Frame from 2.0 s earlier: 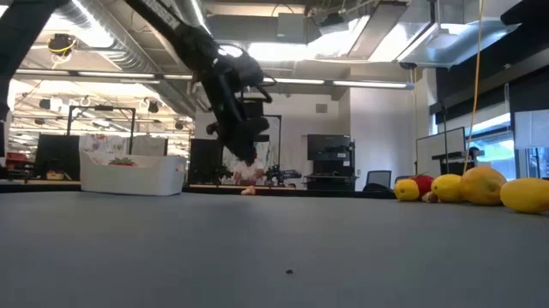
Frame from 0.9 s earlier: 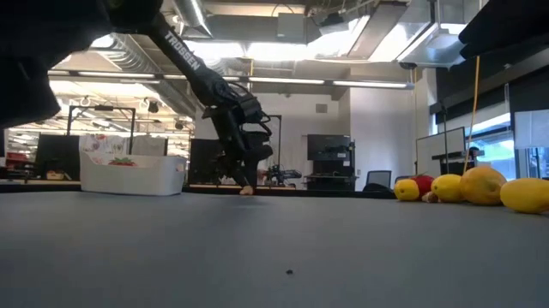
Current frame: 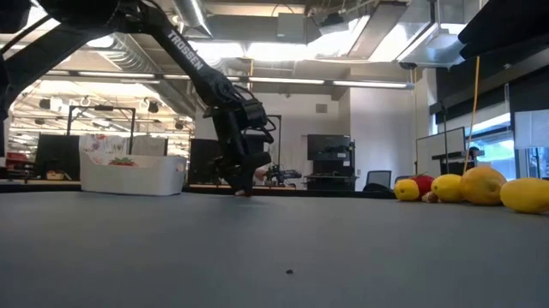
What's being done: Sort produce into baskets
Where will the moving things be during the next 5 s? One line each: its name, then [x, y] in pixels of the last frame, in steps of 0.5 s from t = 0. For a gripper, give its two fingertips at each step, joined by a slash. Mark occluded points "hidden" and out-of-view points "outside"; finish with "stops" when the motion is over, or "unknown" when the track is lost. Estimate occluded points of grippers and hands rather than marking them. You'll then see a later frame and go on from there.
red-capped toy mushroom: [244, 192] [243, 192] [277, 144] [323, 76] [354, 33] [358, 23] [357, 20] [357, 19] [353, 12] [317, 182] [300, 232]
robot's left gripper: [241, 195]/[249, 195] [243, 194]/[244, 194] [276, 149]/[277, 149] [323, 85]/[323, 83] [362, 28]/[362, 24] [361, 33]/[360, 29] [360, 33]/[359, 29] [359, 34]/[358, 30] [361, 39]/[358, 28] [348, 53]/[342, 42] [282, 109]/[272, 99]
robot's right gripper: [463, 41]/[465, 57] [463, 41]/[465, 57] [466, 42]/[467, 58] [451, 15]/[452, 35] [406, 13]/[408, 33] [366, 31]/[369, 43] [361, 27]/[362, 33] [362, 29]/[362, 31] [361, 25]/[361, 26] [361, 27]/[361, 27] [364, 27]/[364, 31]

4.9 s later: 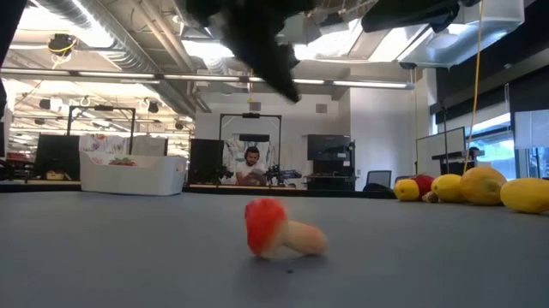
red-capped toy mushroom: [281, 229] [375, 242] [377, 242] [384, 247] [390, 252] [397, 259] [402, 265] [517, 184] hidden hidden hidden
robot's left gripper: [296, 99]/[288, 90] [273, 117]/[261, 104] [254, 107]/[238, 89] [219, 94]/[193, 68] [211, 89]/[182, 62] [212, 90]/[184, 63] [213, 90]/[184, 64] [215, 90]/[187, 64] [225, 86]/[198, 59] [226, 86]/[199, 60] [229, 84]/[202, 58]
robot's right gripper: [363, 28]/[363, 30] [381, 42]/[376, 56] [394, 67]/[377, 92] [357, 160]/[340, 189] [384, 232]/[364, 249] outside outside [526, 163]/[523, 164] outside outside outside

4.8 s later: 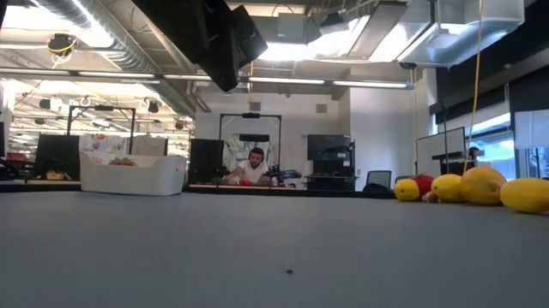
robot's left gripper: [227, 85]/[200, 59] [238, 82]/[213, 56] [235, 83]/[209, 57] [211, 63]/[192, 43] [182, 25]/[169, 14] [212, 71]/[204, 68] [235, 83]/[233, 83] [234, 92]/[233, 93] [235, 91]/[234, 91] [233, 94]/[232, 93] [231, 96]/[231, 95]
robot's right gripper: outside outside outside outside outside [514, 128]/[527, 120] [541, 138]/[536, 129] outside outside outside outside

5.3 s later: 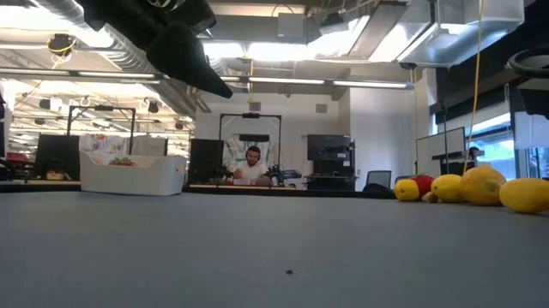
orange fruit: hidden hidden hidden hidden [395, 121] [301, 64] [278, 39] [255, 14] [247, 16] [248, 18] [230, 24]
robot's left gripper: [231, 96]/[231, 94] [232, 96]/[231, 94] [233, 94]/[232, 93] [233, 93]/[233, 92] [228, 86]/[226, 79] [190, 54]/[178, 36] [199, 33]/[188, 9] [234, 32]/outside [259, 38]/[258, 7] [260, 40]/[260, 18] [239, 51]/[232, 34]
robot's right gripper: outside outside outside outside [374, 114]/[374, 117] [301, 25]/[304, 40] outside/[268, 3] outside/[260, 3] outside/[254, 10] [245, 1]/[251, 18] outside

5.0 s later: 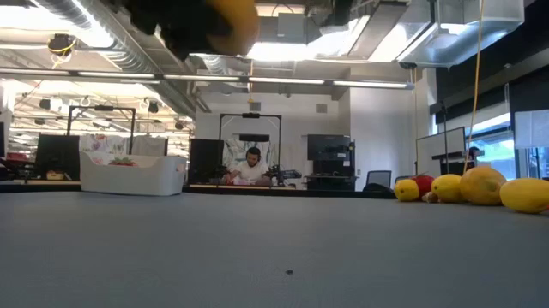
orange fruit: [230, 24] [106, 9] hidden hidden hidden hidden hidden hidden hidden hidden hidden
yellow lemon: [528, 196] [528, 196] [528, 196] [528, 196] [528, 196] [528, 196] [528, 196] [528, 196] [525, 196] [512, 194] [499, 192]
robot's left gripper: [239, 51]/[232, 34] [157, 28]/outside outside outside outside outside [111, 70]/[94, 52] [145, 81]/[131, 71] [150, 80]/[138, 73] [151, 80]/[139, 72] [160, 74]/[150, 63]
robot's right gripper: outside outside/[273, 3] outside/[275, 14] outside/[280, 30] [280, 9]/[284, 40] [279, 16]/[286, 44] [302, 49]/[314, 66] [415, 110]/[428, 115] [487, 138]/[503, 132] [521, 193]/[540, 186] [519, 197]/[529, 192]

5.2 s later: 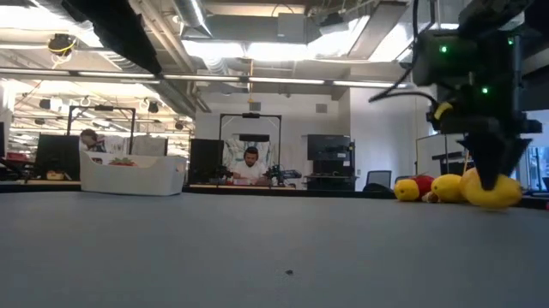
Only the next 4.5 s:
yellow lemon: [493, 192] [372, 113] [313, 27] [278, 14] [244, 2] [238, 0] [206, 4] hidden hidden hidden
robot's left gripper: [160, 73]/[154, 59] [176, 68]/[168, 56] [221, 44]/[223, 16] [240, 24]/outside [247, 12]/outside [249, 2]/outside [229, 3]/outside [126, 9]/outside outside outside
robot's right gripper: [491, 189]/[501, 187] [353, 106]/[360, 118] [316, 18]/[318, 38] outside/[281, 22] outside outside outside/[249, 15] [251, 18]/[258, 54] [257, 61]/[268, 86] [259, 67]/[270, 89]

